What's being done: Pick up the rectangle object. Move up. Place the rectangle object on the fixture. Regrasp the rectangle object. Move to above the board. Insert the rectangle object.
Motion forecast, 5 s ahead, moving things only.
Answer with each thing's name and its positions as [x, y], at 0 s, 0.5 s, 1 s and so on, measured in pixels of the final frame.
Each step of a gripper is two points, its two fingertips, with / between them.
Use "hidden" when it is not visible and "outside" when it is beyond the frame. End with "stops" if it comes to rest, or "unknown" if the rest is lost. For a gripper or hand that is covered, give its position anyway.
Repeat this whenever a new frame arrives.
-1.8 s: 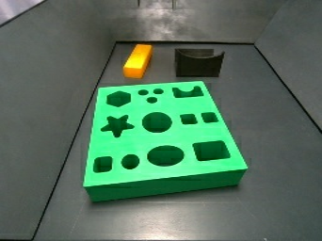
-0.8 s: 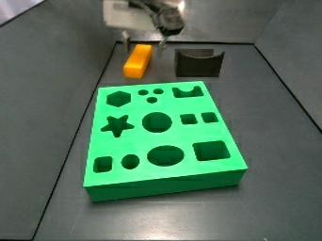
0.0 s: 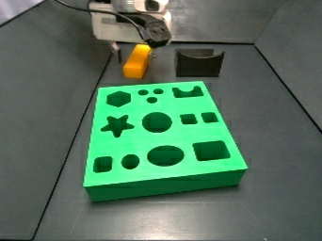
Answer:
orange rectangular block: [138, 61] [137, 61] [136, 61] [136, 61] [135, 58] [134, 48] [133, 33] [133, 20] [136, 8] [137, 1] hidden
gripper: [149, 66]/[122, 64] [148, 73]/[121, 71] [140, 71]/[128, 70] [142, 72]/[129, 71] [140, 71]/[128, 70] [139, 59]/[126, 58] [139, 48]/[126, 48] [138, 29]/[123, 28] [136, 8]/[121, 7] outside outside

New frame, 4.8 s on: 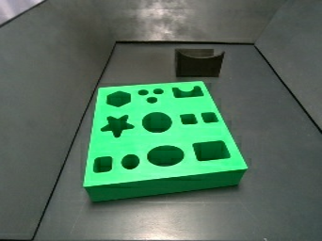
orange rectangular block: hidden hidden [182, 1] [199, 6] [205, 11] [203, 19] [201, 36] [200, 52] stops
gripper: outside outside outside [210, 10]/[193, 11] [216, 10]/[200, 10] [216, 11]/[199, 10] [212, 38]/[196, 37] [210, 52]/[195, 51] [223, 39]/[188, 37] [229, 10]/[192, 8] outside

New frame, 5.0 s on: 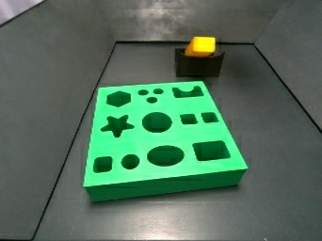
orange rectangular block: [199, 52] [199, 52] [199, 52] [199, 52] [199, 52] [199, 52] [199, 52] [199, 52] [199, 52] [200, 51] [207, 25]
gripper: outside outside outside outside outside outside outside [228, 9]/[192, 8] [223, 36]/[190, 36] [211, 49]/[197, 49] [217, 27]/[202, 27]

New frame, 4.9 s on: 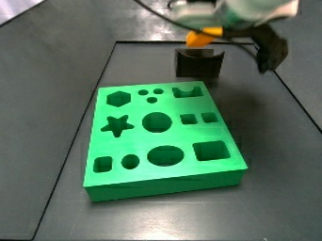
orange rectangular block: [206, 29] [210, 9] hidden hidden hidden [166, 2] [163, 4] [171, 16] [183, 28] [202, 42] [219, 58]
gripper: [216, 32]/[201, 33] [223, 5]/[206, 6] outside outside outside outside outside outside outside [226, 27]/[192, 27] [239, 40]/[205, 39]

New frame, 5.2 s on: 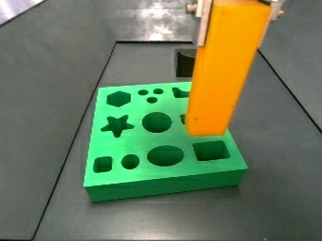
orange rectangular block: [224, 65] [231, 64] [238, 78] [241, 90] [248, 92] [243, 97] [238, 102] [236, 107] [236, 104] [234, 103] [229, 117]
gripper: [244, 46]/[210, 45] [249, 47]/[215, 47] [256, 62]/[224, 62] [258, 74]/[228, 75] [265, 76]/[235, 77] [262, 79]/[232, 80] [255, 86]/[226, 87] [254, 92]/[224, 93] [254, 89]/[225, 89] [253, 89]/[224, 89] [241, 102]/[213, 102]

